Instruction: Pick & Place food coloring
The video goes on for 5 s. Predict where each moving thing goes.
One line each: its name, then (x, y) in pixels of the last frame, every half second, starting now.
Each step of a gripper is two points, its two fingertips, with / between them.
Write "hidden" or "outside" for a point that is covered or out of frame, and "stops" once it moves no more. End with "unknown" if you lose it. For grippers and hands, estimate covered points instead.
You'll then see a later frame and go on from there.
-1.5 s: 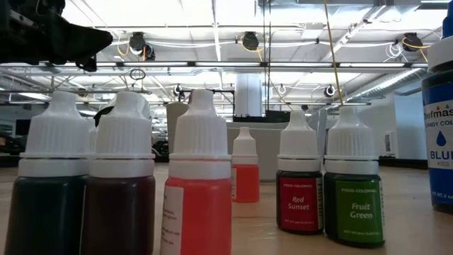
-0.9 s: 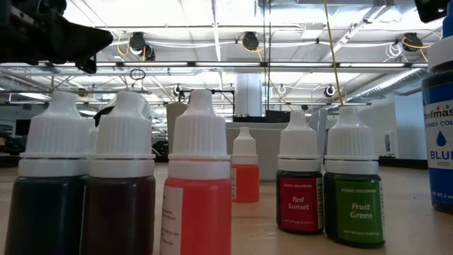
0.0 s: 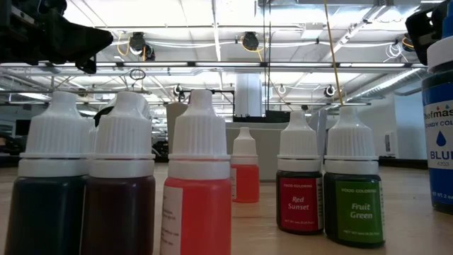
large green food coloring bottle: hidden hidden hidden (396, 55) (289, 35) (227, 50) (196, 89) hidden (198, 123) hidden (195, 124)
robot's right gripper: outside/(409, 62) outside/(417, 61) outside/(422, 61) (376, 12)/(364, 19) outside (210, 14)/(212, 20) (199, 59)/(203, 64) (197, 83)/(201, 87) (194, 98)/(198, 101) (187, 90)/(193, 95) (207, 54)/(211, 61)

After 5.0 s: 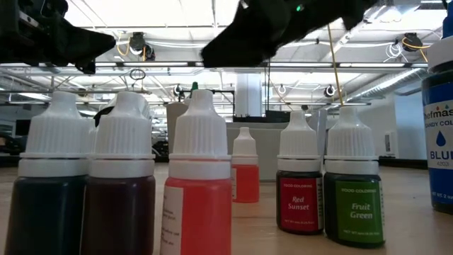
large green food coloring bottle: (195, 124) (195, 124) (195, 124) (195, 124) (199, 124) (203, 125) stops
robot's left gripper: (116, 42)/(114, 40) (113, 84)/(113, 83) (134, 118)/(133, 118) (162, 140)/(162, 140) (177, 142)/(176, 142) (181, 147)/(181, 147) (182, 148)/(181, 148) (173, 139)/(173, 139) (164, 105)/(164, 105) (158, 107)/(157, 107) (160, 105)/(159, 105)
robot's right gripper: (207, 54)/(211, 61) (261, 76)/(261, 76) (278, 114)/(278, 114) (279, 123)/(279, 123) (278, 137)/(278, 137) (277, 151)/(277, 151) (277, 150)/(277, 150) (282, 112)/(282, 112) (305, 20)/(305, 20) outside outside

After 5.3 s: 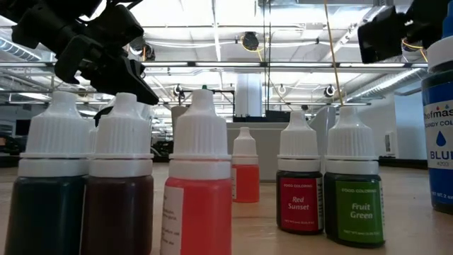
large blue food coloring bottle: (449, 117) (449, 117) (449, 117) (449, 117) (449, 117) (449, 117) (449, 117) (443, 118) (436, 118) (427, 94) (419, 57)
robot's right gripper: (391, 9)/(352, 31) (403, 9)/(357, 33) outside/(360, 31) (434, 0)/(351, 47) outside/(359, 43) outside/(364, 61) outside/(353, 75) (444, 42)/(360, 74) (427, 50)/(370, 70) (392, 55)/(361, 67) outside

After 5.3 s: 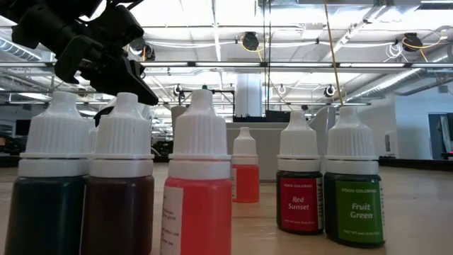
large blue food coloring bottle: hidden (243, 10) (239, 53) (234, 96) (233, 112) (231, 125) stops
robot's right gripper: outside outside (229, 52)/(231, 57) (233, 74)/(235, 78) (233, 95)/(236, 98) (228, 109)/(231, 111) (226, 111)/(231, 113) (223, 86)/(229, 91) (275, 7)/(275, 18) outside outside

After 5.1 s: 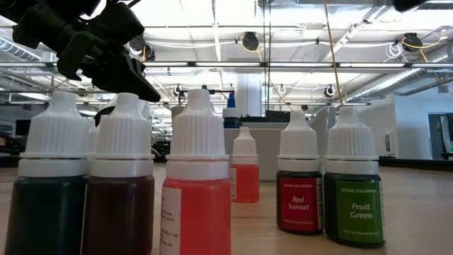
large black food coloring bottle: hidden hidden hidden hidden hidden hidden (238, 46) (229, 91) (227, 116) (229, 121) (231, 126)
robot's right gripper: outside outside outside/(393, 21) outside/(391, 42) outside/(411, 22) outside (232, 27)/(234, 33) (218, 68)/(221, 72) (215, 92)/(218, 95) (224, 95)/(227, 99) (220, 102)/(223, 106)

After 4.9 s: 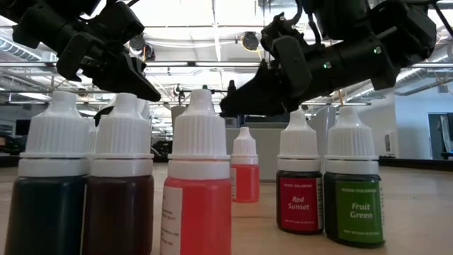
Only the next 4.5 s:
robot's left gripper: (164, 99)/(162, 99) (164, 99)/(162, 99) (163, 100)/(162, 100) (164, 99)/(162, 100) (163, 100)/(162, 100) (164, 99)/(162, 99) (171, 86)/(170, 85) (149, 64)/(146, 62) outside outside
robot's right gripper: (220, 99)/(224, 103) (218, 115)/(223, 117) (215, 107)/(222, 112) (219, 98)/(227, 105) (251, 23)/(252, 39) (302, 42)/(301, 43) (320, 36)/(320, 36) (322, 31)/(322, 31) (324, 35)/(324, 35) (325, 30)/(325, 30)

